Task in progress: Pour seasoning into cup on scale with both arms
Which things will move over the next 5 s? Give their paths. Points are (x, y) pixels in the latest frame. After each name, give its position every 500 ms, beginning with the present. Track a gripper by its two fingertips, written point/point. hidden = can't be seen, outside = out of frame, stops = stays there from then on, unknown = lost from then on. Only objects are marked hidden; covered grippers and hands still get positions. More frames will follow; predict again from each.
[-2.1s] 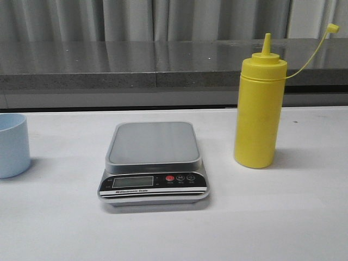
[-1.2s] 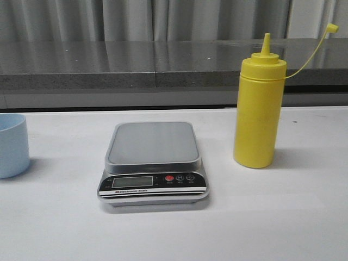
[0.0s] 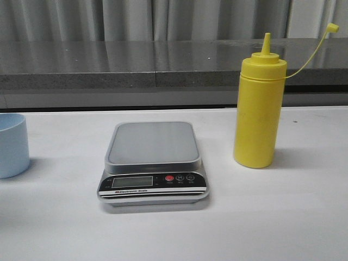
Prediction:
light blue cup: (5, 145) (5, 145) (5, 145) (5, 145) (7, 143) (26, 82) (100, 71) (133, 95) (142, 108) (143, 114) (144, 116)
robot's left gripper: outside outside outside outside outside outside (74, 48)/(76, 48) (120, 76)/(122, 76) (123, 97)/(125, 97) (124, 99)/(127, 99) (111, 86)/(141, 85)

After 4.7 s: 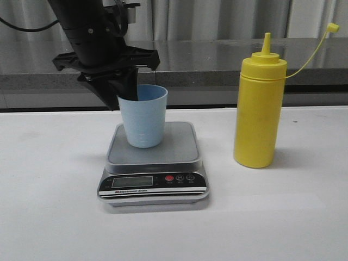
robot's left gripper: (117, 103)/(132, 103) (105, 60)/(136, 59) (35, 11)/(71, 7) outside stops

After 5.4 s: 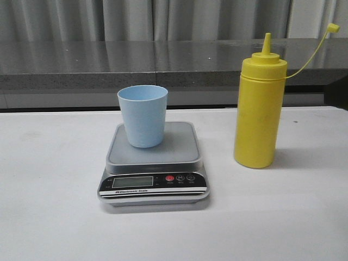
yellow squeeze bottle: (259, 109) (259, 109) (259, 109) (259, 109) (260, 109) (260, 109) (249, 100) (236, 89) (227, 77) (219, 68) (215, 64)
robot's right gripper: (346, 95)/outside (297, 99)/(340, 89) (265, 128)/(302, 118) (246, 113)/(281, 104) (240, 120)/(273, 110) (242, 121)/(268, 114) (241, 116)/(266, 106) (234, 108)/(251, 86) (225, 92)/(231, 64) (226, 89)/(221, 60) (223, 78)/(213, 49)

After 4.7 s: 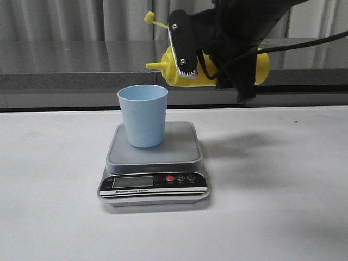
yellow squeeze bottle: (214, 66) (215, 63) (213, 61) (226, 40) (241, 42) (252, 66) (259, 89) (255, 106) (252, 107) (254, 108) (258, 108)
robot's right gripper: (221, 82)/(213, 53) (223, 78)/(213, 49) (218, 78)/(211, 48) (218, 62)/(229, 35) (236, 36)/(262, 26) (254, 70)/(284, 65) (240, 103)/(267, 97) (238, 117)/(263, 110) (237, 123)/(267, 115) (241, 130)/(274, 120) (271, 122)/(309, 114)

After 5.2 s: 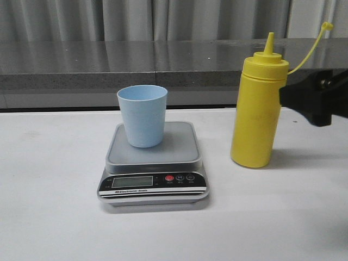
robot's right gripper: (294, 99)/(336, 92) outside outside stops

